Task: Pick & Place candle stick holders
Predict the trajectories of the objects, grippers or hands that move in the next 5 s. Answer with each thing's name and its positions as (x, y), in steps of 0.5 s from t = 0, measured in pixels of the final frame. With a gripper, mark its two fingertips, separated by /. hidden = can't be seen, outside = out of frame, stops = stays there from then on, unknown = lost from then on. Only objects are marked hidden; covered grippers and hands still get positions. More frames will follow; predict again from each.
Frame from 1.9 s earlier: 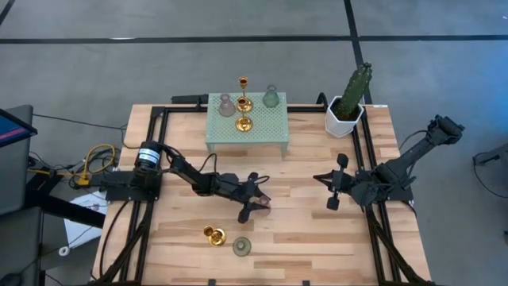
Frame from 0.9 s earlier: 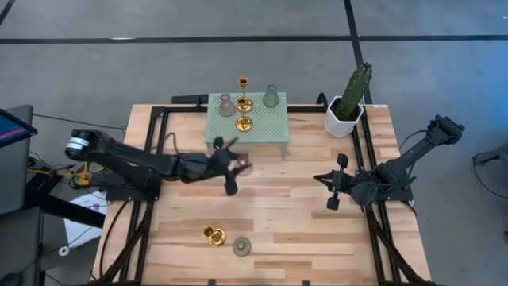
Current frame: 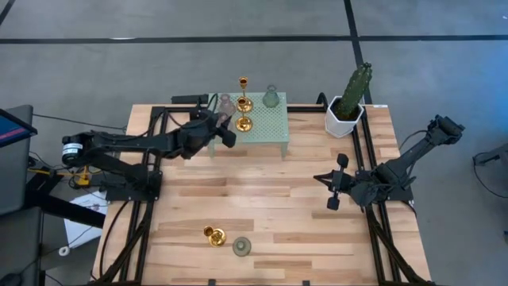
pink glass candle holder: (223, 120) (224, 119) (225, 119) (225, 120) (228, 129) (229, 131) (229, 131) (228, 129) (226, 124) stops
robot's left gripper: (225, 112)/(231, 117) (225, 110)/(231, 114) (226, 113)/(234, 118) (224, 110)/(235, 118) (222, 122)/(231, 132) (221, 132)/(227, 141) (235, 144)/(235, 144) (235, 135)/(235, 136) (233, 130)/(233, 131) (242, 161)/(242, 161) (238, 180)/(238, 180)

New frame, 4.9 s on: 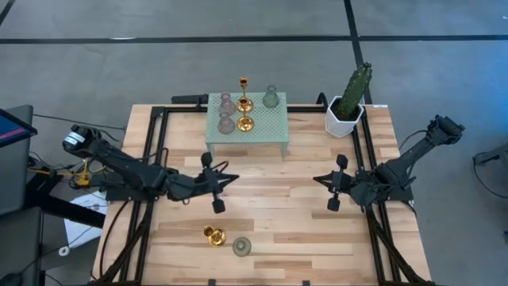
robot's left gripper: (239, 176)/(239, 176) (229, 182)/(229, 182) (224, 182)/(224, 183) (208, 180)/(208, 180) stops
robot's right gripper: (313, 178)/(313, 178) (313, 178)/(314, 178) (311, 185)/(311, 185) (299, 203)/(299, 203) (279, 213)/(279, 213) (262, 223)/(262, 223) (255, 230)/(254, 229) (251, 236)/(246, 225) (251, 241)/(245, 228) (245, 242)/(240, 230) (246, 250)/(241, 238)

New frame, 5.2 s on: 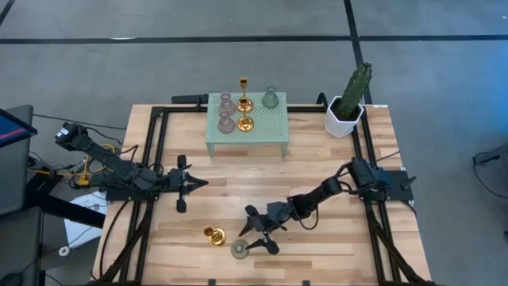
robot's left gripper: (208, 183)/(208, 183) (208, 183)/(208, 183) (208, 183)/(208, 183) (208, 183)/(208, 183) (208, 183)/(208, 183) (208, 183)/(208, 183) (208, 183)/(208, 183) (208, 183)/(208, 183) (208, 184)/(208, 185) (209, 186)/(209, 186) (209, 198)/(209, 198)

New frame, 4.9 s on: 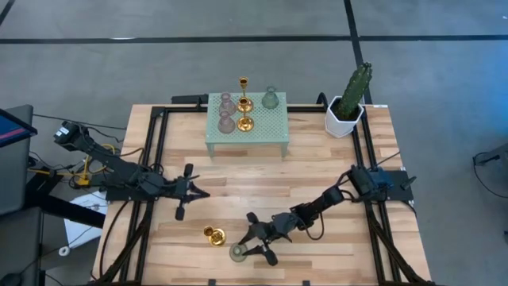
robot's left gripper: (210, 195)/(210, 196) (209, 200)/(209, 201) (209, 200)/(209, 201) (209, 200)/(209, 201) (209, 200)/(209, 201) (209, 200)/(209, 200) (208, 210)/(208, 210) (209, 216)/(209, 217) (210, 215)/(210, 216) (205, 225)/(205, 225) (208, 235)/(208, 235)
robot's right gripper: (242, 257)/(239, 248) (247, 249)/(244, 241) (251, 250)/(248, 245) (249, 243)/(247, 238) (248, 247)/(245, 242) (246, 248)/(243, 242) (245, 232)/(245, 232) (251, 227)/(251, 226) (268, 217)/(268, 217) (284, 201)/(284, 201) (284, 200)/(284, 200)

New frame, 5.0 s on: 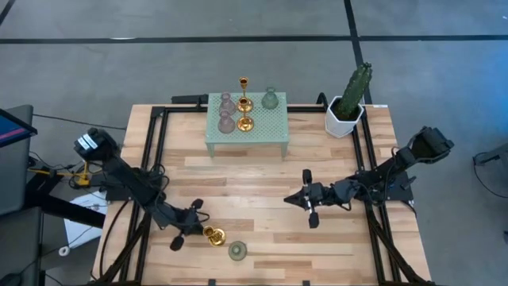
gold candlestick: (215, 236) (215, 236) (216, 233) (218, 227) (220, 220) (231, 185) (248, 150) (262, 121) stops
robot's left gripper: (208, 235)/(208, 235) (215, 232)/(212, 238) (223, 234)/(219, 245) (223, 239)/(222, 239) (228, 225)/(228, 225) (241, 188)/(241, 188) (263, 140)/(264, 141) (267, 121)/(267, 122) (266, 119)/(266, 119) (268, 118)/(269, 120) (270, 119)/(274, 125)

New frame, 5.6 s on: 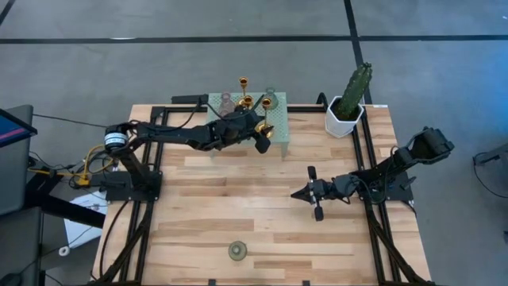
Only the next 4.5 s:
robot's left gripper: (266, 117)/(272, 127) (260, 127)/(266, 137) (257, 134)/(261, 141) (244, 153)/(244, 153) (223, 159)/(223, 159) stops
robot's right gripper: (290, 196)/(290, 196) (290, 196)/(290, 196) (288, 190)/(288, 190) (271, 172)/(271, 172) (265, 152)/(265, 152) (260, 146)/(260, 146) (265, 140)/(265, 140) (264, 131)/(264, 131) (254, 132)/(254, 132) (264, 136)/(264, 136)

